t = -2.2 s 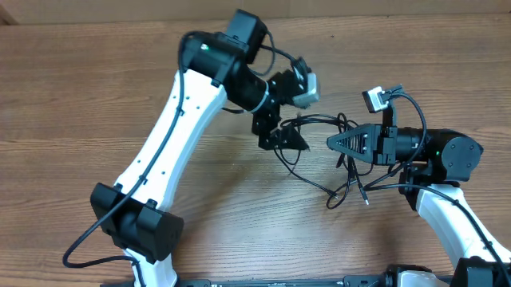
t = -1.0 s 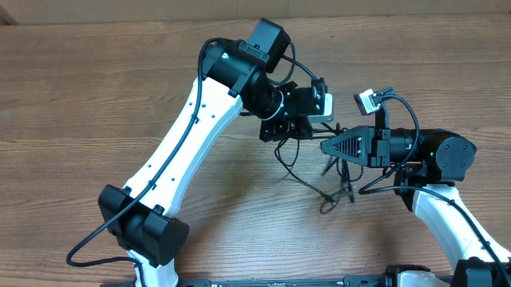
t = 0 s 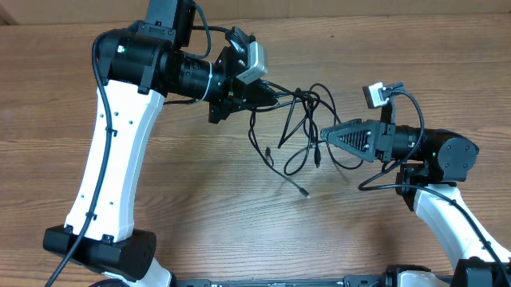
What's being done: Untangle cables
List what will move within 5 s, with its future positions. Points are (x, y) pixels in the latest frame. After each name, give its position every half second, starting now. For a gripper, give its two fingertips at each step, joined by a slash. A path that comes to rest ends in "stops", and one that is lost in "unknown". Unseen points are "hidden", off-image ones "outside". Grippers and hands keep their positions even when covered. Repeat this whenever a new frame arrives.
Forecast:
black cable with silver plug: (297, 132) (306, 140) (313, 147) (313, 145) (316, 139) (322, 133) (324, 137) stops
black USB cable: (302, 120) (314, 132) (325, 144) (326, 146) (332, 143) (341, 138) (344, 140) stops
robot's left gripper: (276, 100)/(276, 100) (299, 116)/(299, 116) (310, 126)/(310, 127) (308, 124)/(308, 127) (293, 89)/(296, 135) (302, 97)/(304, 141) (318, 89)/(334, 122) (298, 96)/(340, 111) (271, 81)/(319, 93) (278, 115)/(329, 129) (292, 123)/(336, 127)
robot's right gripper: (329, 133)/(323, 129) (331, 124)/(325, 120) (330, 123)/(326, 120) (327, 124)/(327, 123) (335, 118)/(335, 118) (346, 113)/(345, 113) stops

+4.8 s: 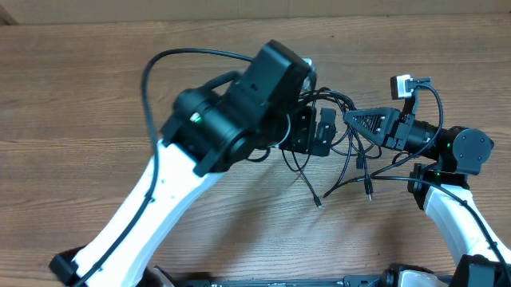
black cable with silver plug: (326, 140) (326, 141) (313, 140) (318, 143) (317, 141) (317, 140) (318, 142) (319, 145) (318, 143) (316, 134) (315, 108)
black USB cable: (347, 140) (348, 142) (310, 140) (327, 145) (322, 144) (321, 145) (325, 147) (329, 150) (330, 149) (326, 142) (328, 108)
robot's left gripper: (282, 125)/(333, 133) (316, 118)/(317, 118) (308, 113)/(308, 113) (325, 119)/(326, 119) (325, 121)/(325, 121) (320, 122)/(320, 122) (338, 132)/(338, 132) (332, 123)/(332, 123) (329, 110)/(329, 110) (335, 87)/(335, 88) (323, 40)/(323, 40)
robot's right gripper: (345, 113)/(345, 113) (345, 113)/(345, 113) (347, 114)/(343, 113) (347, 115)/(344, 112) (346, 118)/(344, 111) (346, 127)/(346, 110) (345, 124)/(346, 115) (344, 127)/(344, 119) (344, 122)/(344, 122) (342, 130)/(342, 130) (341, 130)/(341, 130)

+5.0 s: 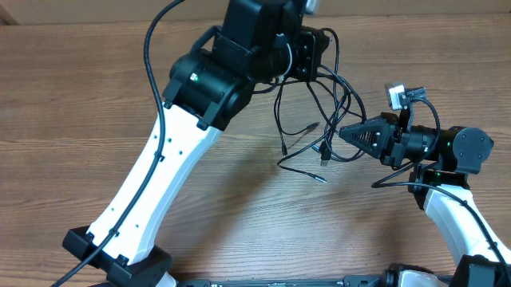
black cable with silver plug: (315, 108) (287, 106) (271, 109) (299, 128) (308, 138) (311, 143) (311, 143) (311, 141) (309, 140) (309, 136) (307, 132)
black USB cable: (328, 108) (294, 90) (276, 83) (315, 112) (323, 122) (331, 131) (333, 130) (336, 130) (333, 131) (320, 128) (311, 128)
robot's left gripper: (323, 40)/(323, 40) outside (279, 21)/(280, 21) (319, 70)/(320, 70) (346, 91)/(346, 91) (345, 85)/(345, 85) (348, 83)/(348, 83) (358, 88)/(358, 88) (345, 73)/(345, 73) (274, 61)/(274, 61) (252, 65)/(252, 65)

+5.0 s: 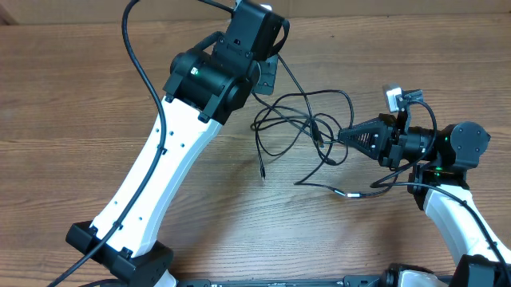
black cable with silver plug: (307, 132) (307, 135) (307, 138) (305, 134) (316, 116) (323, 96) (303, 106) (287, 117) (293, 119) (298, 125) (299, 124)
black USB cable: (311, 128) (313, 139) (315, 150) (311, 144) (310, 95) (316, 58) (302, 68) (296, 80) (315, 80) (332, 83) (333, 84)
robot's left gripper: (252, 65)/(252, 65) (283, 95)/(283, 95) (276, 116)/(280, 117) (271, 104)/(271, 104) (280, 17)/(280, 17) outside outside outside (314, 17)/(314, 17) (342, 21)/(342, 21) (343, 23)/(344, 23)
robot's right gripper: (339, 132)/(339, 132) (339, 132)/(339, 132) (339, 132)/(339, 132) (339, 132)/(339, 132) (339, 132)/(339, 132) (339, 133)/(339, 133) (339, 133)/(339, 133) (340, 137)/(338, 129) (341, 143)/(338, 124) (334, 135)/(332, 124) (316, 131)/(321, 125)

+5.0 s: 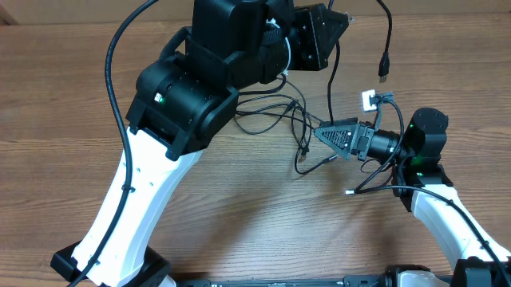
black cable with silver plug: (299, 124) (299, 124) (297, 126) (313, 133) (318, 136) (320, 136) stops
black USB cable: (333, 84) (329, 84) (325, 120) (340, 121) (376, 97) (406, 93) (435, 89) (455, 86) (474, 98) (486, 110) (479, 121)
robot's left gripper: (343, 23)/(344, 23) (331, 23)/(331, 23) (235, 54)/(288, 39) (230, 95)/(278, 88) (250, 105)/(295, 99) (253, 106)/(297, 101) stops
robot's right gripper: (316, 131)/(321, 125) (319, 125)/(319, 124) (320, 126)/(320, 126) (338, 106)/(338, 106) (398, 58)/(398, 58) (472, 25)/(472, 25) (506, 15)/(506, 15) (493, 18)/(493, 18) (497, 31)/(497, 31) outside outside

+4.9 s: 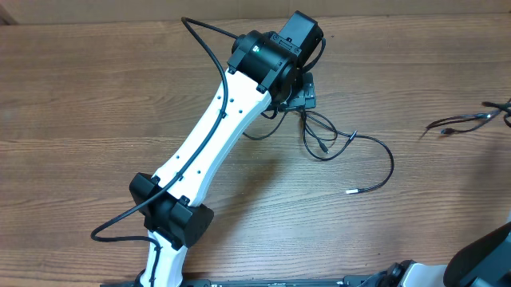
black USB cable: (477, 118) (484, 132) (481, 142) (479, 147) (479, 147) (479, 147) (479, 147) (477, 147) (476, 147) (470, 147) (465, 147)
robot's right gripper: outside outside outside outside (467, 105)/(494, 130) (449, 123)/(483, 137) (449, 126)/(468, 132) (458, 130)/(466, 132) (444, 124)/(464, 131) (441, 126)/(456, 130) (438, 124)/(447, 126)

